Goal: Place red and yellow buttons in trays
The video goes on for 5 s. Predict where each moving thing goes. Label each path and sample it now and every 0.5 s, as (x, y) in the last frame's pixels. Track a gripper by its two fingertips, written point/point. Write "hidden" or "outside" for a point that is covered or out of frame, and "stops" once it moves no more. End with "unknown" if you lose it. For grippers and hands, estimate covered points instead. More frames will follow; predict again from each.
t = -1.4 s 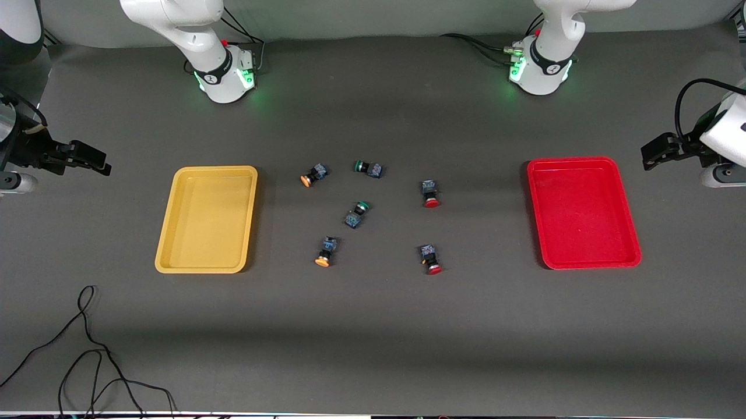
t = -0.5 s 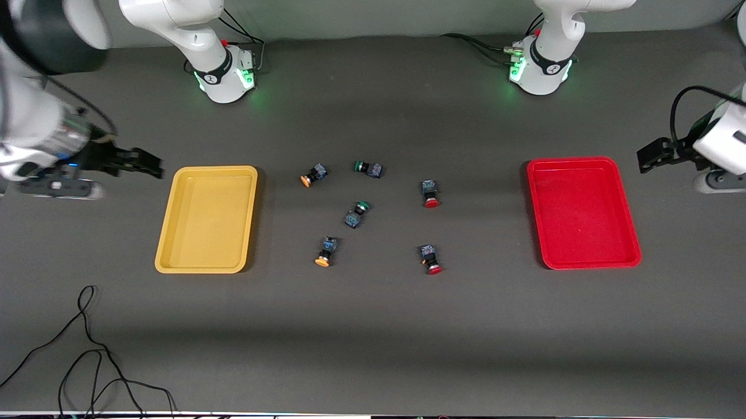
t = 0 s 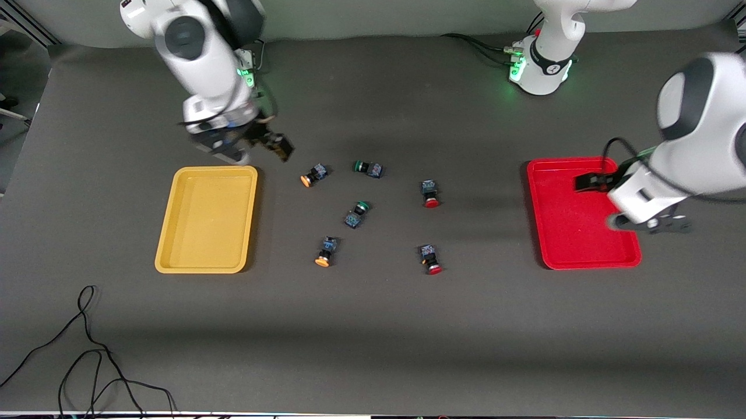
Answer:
yellow push button: (314, 176) (314, 176) (314, 176) (314, 176) (314, 176) (317, 178) (308, 166) (229, 185) (161, 205) (180, 210) (193, 221)
red push button: (430, 193) hidden hidden hidden hidden hidden (554, 178) (560, 176) (562, 177) (562, 178) hidden
robot's left gripper: (582, 188)/(625, 190) (487, 213)/(523, 211) (429, 215)/(461, 212) (410, 204)/(438, 200) (418, 203)/(438, 200) (443, 204)/(454, 202) (551, 188)/(564, 186) (574, 179)/(585, 178) (559, 182)/(573, 181) (549, 190)/(583, 187) (476, 225)/(509, 215)
robot's right gripper: (254, 146)/(284, 160) (290, 136)/(314, 155) (296, 155)/(316, 173) (302, 169)/(320, 186) (305, 173)/(321, 188) (312, 179)/(319, 185) (304, 164)/(312, 171) (240, 186)/(252, 189) (154, 209)/(166, 210) (181, 215)/(191, 215) (185, 226)/(199, 225)

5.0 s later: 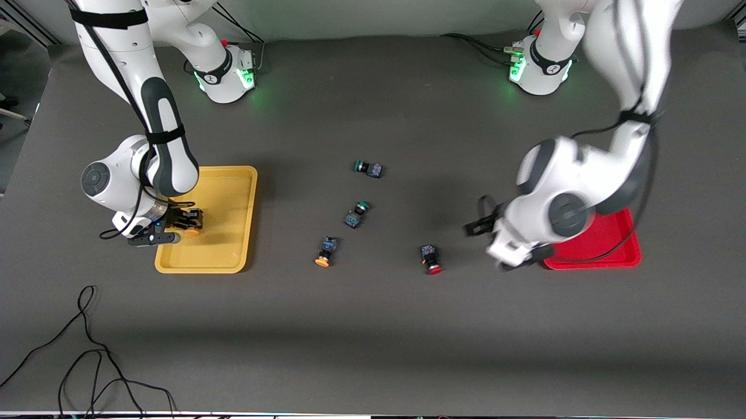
yellow push button: (326, 251) (326, 251) (326, 251) (326, 251) (326, 251) (328, 253) (329, 253) (288, 235) (219, 219) stops
red push button: (430, 260) (430, 260) (430, 260) (438, 259) (489, 255) (541, 236) (592, 217) stops
robot's left gripper: (474, 226)/(507, 215) (421, 265)/(451, 253) (416, 267)/(442, 256) (427, 266)/(437, 262) (485, 261)/(497, 258) (598, 228)/(610, 228) (589, 220)/(600, 220) (610, 210)/(647, 211) (647, 176)/(697, 176) (641, 173)/(691, 173) (646, 176)/(699, 176)
robot's right gripper: (185, 227)/(199, 226) (162, 228)/(192, 226) (196, 224)/(230, 228) (281, 234)/(312, 243) (305, 252)/(332, 264) (317, 254)/(338, 262) (323, 258)/(333, 262) (281, 239)/(293, 242) (214, 228)/(225, 228) (216, 225)/(226, 225) (204, 232)/(232, 232)

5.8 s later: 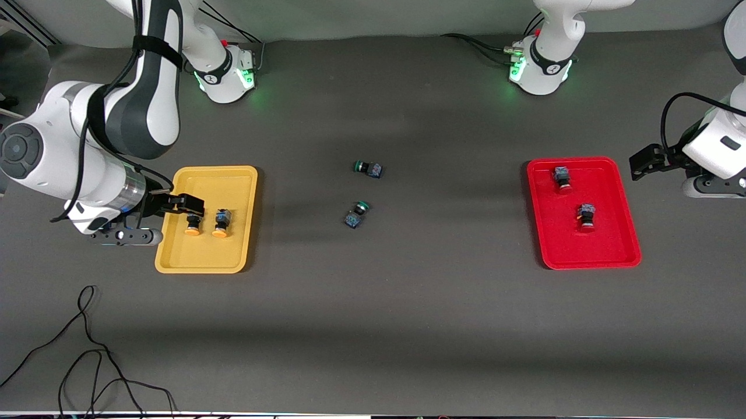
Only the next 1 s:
robot's right gripper: (164, 212)/(200, 213) (133, 206)/(171, 210) (96, 192)/(133, 195)

